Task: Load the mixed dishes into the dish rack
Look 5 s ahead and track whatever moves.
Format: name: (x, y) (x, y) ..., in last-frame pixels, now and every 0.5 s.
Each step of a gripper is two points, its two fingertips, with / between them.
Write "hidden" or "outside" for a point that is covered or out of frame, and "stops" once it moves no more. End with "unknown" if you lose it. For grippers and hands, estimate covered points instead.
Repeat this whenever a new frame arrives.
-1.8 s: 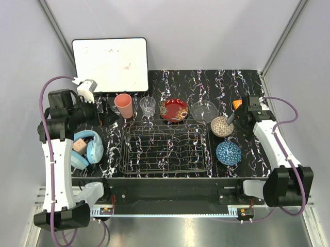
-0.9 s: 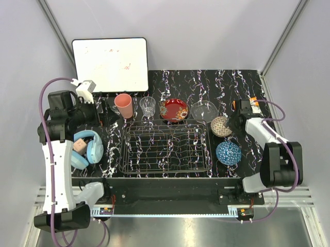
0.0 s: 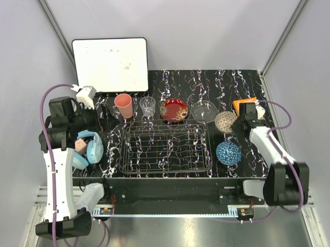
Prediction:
brown patterned bowl: (226, 122) (206, 117) hidden hidden hidden hidden hidden hidden (194, 137) stops
robot's right gripper: (234, 130)/(234, 130) (223, 118)/(223, 118) (209, 123)/(209, 123) (203, 125)/(203, 125) (203, 126)/(203, 126) (205, 128)/(205, 128) (207, 127)/(207, 127) (202, 132)/(204, 131) (194, 126)/(209, 123) (221, 135)/(236, 145) (224, 148)/(235, 158)

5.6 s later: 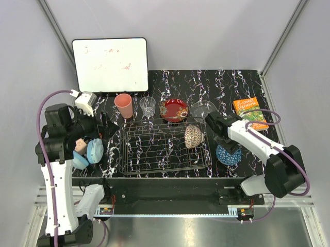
blue and red patterned bowl: (228, 153) (227, 152) (225, 149) (220, 143) (218, 140) (218, 141) (220, 140) (226, 130) (209, 118) (195, 136) (189, 150)
robot's left gripper: (102, 122)/(119, 126) (102, 123)/(119, 127) (103, 125)/(120, 129) (103, 125)/(119, 129) (103, 126)/(120, 130) (103, 126)/(120, 130) (103, 126)/(120, 130) (104, 130)/(120, 133) (103, 130)/(119, 133) (101, 128)/(118, 131) (116, 120)/(130, 126)
robot's right gripper: (223, 144)/(233, 152) (220, 144)/(231, 153) (217, 141)/(228, 150) (215, 135)/(225, 143) (218, 133)/(230, 142) (220, 146)/(231, 153) (225, 150)/(225, 151) (239, 137)/(239, 137) (221, 115)/(221, 115) (206, 130)/(206, 130) (204, 147)/(204, 147)

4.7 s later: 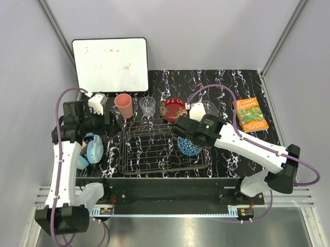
blue and red patterned bowl: (190, 144) (188, 154) (185, 153) (193, 153) (196, 152) stops
robot's left gripper: (106, 125)/(121, 128) (120, 120)/(134, 127) (121, 122)/(135, 132) (131, 126)/(142, 138) (162, 132)/(168, 149) (180, 139)/(177, 161) (186, 144)/(176, 162) (199, 153)/(190, 166) (197, 155)/(190, 168) (194, 153)/(189, 163) (192, 158)/(189, 164)
robot's right gripper: (204, 138)/(204, 138) (201, 149)/(201, 149) (197, 148)/(197, 148) (192, 150)/(205, 147) (209, 131)/(223, 135) (227, 128)/(237, 136) (234, 133)/(241, 140) (238, 134)/(245, 140) (241, 134)/(248, 140) stops

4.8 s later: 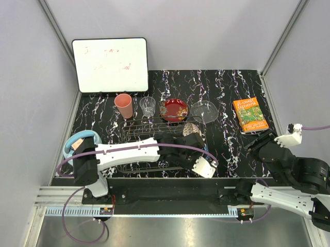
blue and red patterned bowl: (196, 152) hidden (206, 129) (196, 129) (192, 137) (194, 144) (195, 149) (193, 150) (194, 154) stops
robot's left gripper: (193, 155)/(189, 163) (190, 162)/(190, 162) (202, 152)/(202, 152) (205, 133)/(205, 133) (197, 132)/(197, 132) (195, 131)/(195, 131) (201, 142)/(201, 142) (196, 136)/(196, 136) (198, 144)/(198, 144) (192, 150)/(206, 139) (183, 146)/(197, 139)
robot's right gripper: (241, 135)/(247, 140) (243, 135)/(249, 141) (241, 136)/(247, 142) (238, 137)/(243, 142) (228, 144)/(233, 147) (218, 141)/(223, 144) (216, 141)/(221, 144) (216, 142)/(220, 145) (216, 142)/(221, 145) (217, 143)/(221, 146) (212, 142)/(218, 145)

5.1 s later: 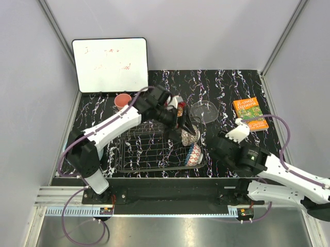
brown patterned bowl: (191, 135) hidden (191, 135) (192, 135) hidden (194, 135) (194, 135) (194, 135) (196, 137) (201, 148) (200, 150)
blue and red patterned bowl: (194, 155) (194, 155) (194, 155) (196, 155) (198, 156) (199, 156) (199, 156) (199, 156) (200, 158) (201, 171) (198, 174)
wire dish rack: (161, 145) (161, 145) (161, 145) (163, 145) (165, 146) (166, 147) (166, 147) (166, 147) (166, 147) (169, 155) (167, 157)
robot's left gripper: (181, 141)/(195, 134) (140, 107)/(152, 102) (127, 119)/(142, 119) (126, 124)/(141, 124) (126, 129)/(140, 129) (127, 137)/(140, 137) (119, 128)/(134, 131) (111, 135)/(127, 139) (122, 136)/(124, 137) (132, 135)/(133, 135) (129, 136)/(132, 137)
robot's right gripper: (210, 141)/(215, 144) (184, 139)/(192, 139) (183, 145)/(191, 145) (184, 152)/(192, 151) (186, 153)/(195, 152) (199, 121)/(209, 122) (213, 114)/(223, 117) (219, 111)/(228, 115) (209, 117)/(217, 122) (211, 119)/(217, 125) (211, 117)/(213, 119)

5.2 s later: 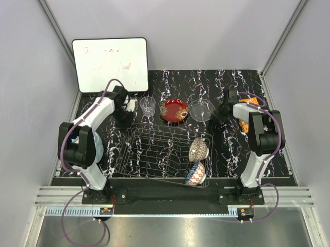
brown patterned bowl: (199, 150) (195, 148) (193, 142) (193, 141) (193, 141) (193, 141) (193, 141) (193, 141) hidden hidden (193, 141)
blue and red patterned bowl: (196, 173) (192, 171) (193, 165) stops
clear glass plate: (202, 110) (202, 110) (203, 110) (203, 112) (205, 110) (199, 98) (186, 104) (175, 122) (173, 126) (174, 127) (174, 129)
wire dish rack: (166, 156) (162, 154) (162, 149) stops
robot's left gripper: (129, 135)/(129, 135) (127, 134)/(127, 134) (125, 133)/(125, 133) (123, 139)/(134, 136) (119, 127)/(132, 125) (97, 114)/(114, 114) (99, 119)/(116, 118) (100, 121)/(116, 120) stops
robot's right gripper: (211, 118)/(212, 119) (212, 118)/(212, 118) (214, 117)/(214, 117) (214, 119)/(215, 120) (215, 118)/(215, 118) (219, 94)/(219, 94) (203, 106)/(203, 106) (187, 115)/(187, 115) (181, 118)/(181, 118) (183, 120)/(183, 120) (182, 125)/(182, 125)

